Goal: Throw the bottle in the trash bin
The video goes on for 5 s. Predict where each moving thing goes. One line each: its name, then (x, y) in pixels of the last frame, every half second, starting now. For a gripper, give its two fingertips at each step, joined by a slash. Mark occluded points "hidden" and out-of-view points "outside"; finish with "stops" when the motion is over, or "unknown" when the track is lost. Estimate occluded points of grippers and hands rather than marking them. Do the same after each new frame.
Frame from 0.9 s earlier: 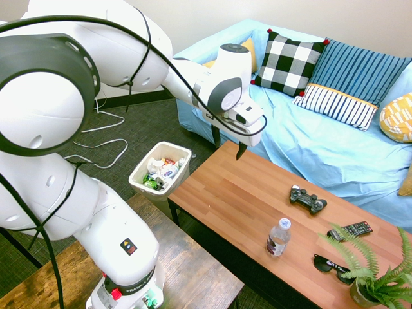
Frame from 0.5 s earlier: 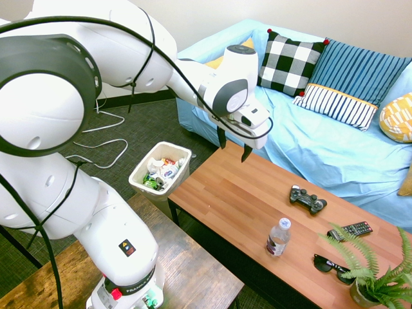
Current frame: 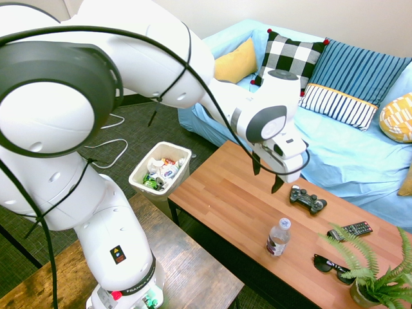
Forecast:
clear plastic bottle: (278, 238) (278, 238) (278, 238) (278, 238) (278, 239) (280, 240) (276, 219) (236, 128) (211, 131) (186, 134) (164, 137)
gripper: (273, 186)/(257, 169) (281, 219)/(268, 200) (284, 235)/(273, 216) (286, 239)/(276, 220) (288, 239)/(278, 219) (287, 235)/(281, 224) (288, 211)/(283, 203) (242, 115)/(236, 110) (178, 98)/(173, 96) (158, 119)/(153, 118) (160, 125)/(155, 124)

